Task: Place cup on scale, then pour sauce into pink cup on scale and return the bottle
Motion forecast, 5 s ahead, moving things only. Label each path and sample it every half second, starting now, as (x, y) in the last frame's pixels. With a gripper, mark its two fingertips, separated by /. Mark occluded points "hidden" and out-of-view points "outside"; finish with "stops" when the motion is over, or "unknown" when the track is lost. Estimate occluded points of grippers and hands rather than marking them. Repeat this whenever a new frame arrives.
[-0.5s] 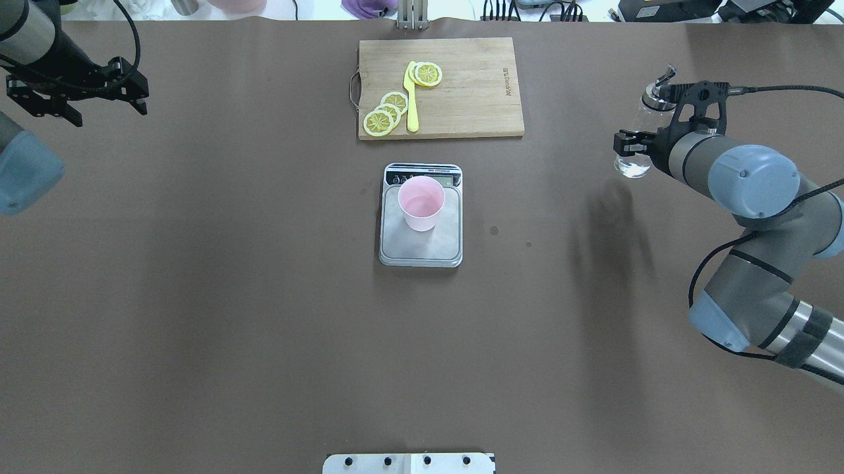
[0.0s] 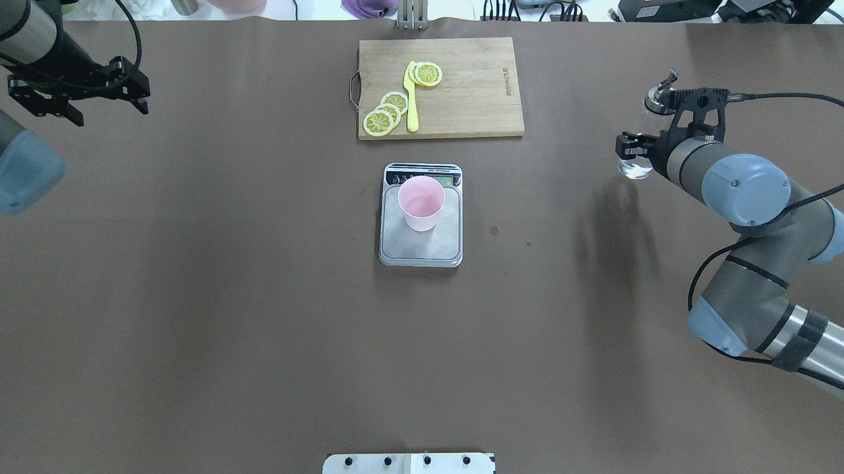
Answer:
clear glass sauce bottle with metal spout: (646, 134) (643, 140) (641, 145) (641, 148) (641, 149) (644, 152) (648, 156) (654, 160) (658, 166) stops
robot's right gripper: (625, 138)/(660, 136) (622, 148)/(655, 146) (622, 149)/(655, 147) (621, 151)/(655, 149) (621, 152)/(655, 150) (624, 155)/(657, 152) (629, 158)/(662, 156) (625, 163)/(674, 159) (636, 179)/(686, 175) (646, 202)/(696, 197) (684, 223)/(737, 217)

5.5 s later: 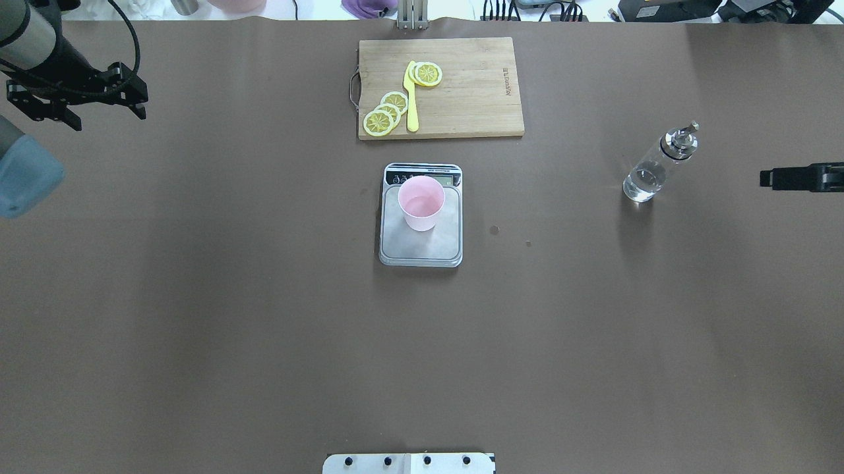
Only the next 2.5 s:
robot's left gripper: (81, 124)/(141, 114) (72, 113)/(133, 103) outside/(43, 59) outside outside outside
robot's right gripper: (765, 179)/(823, 176) outside outside outside outside outside

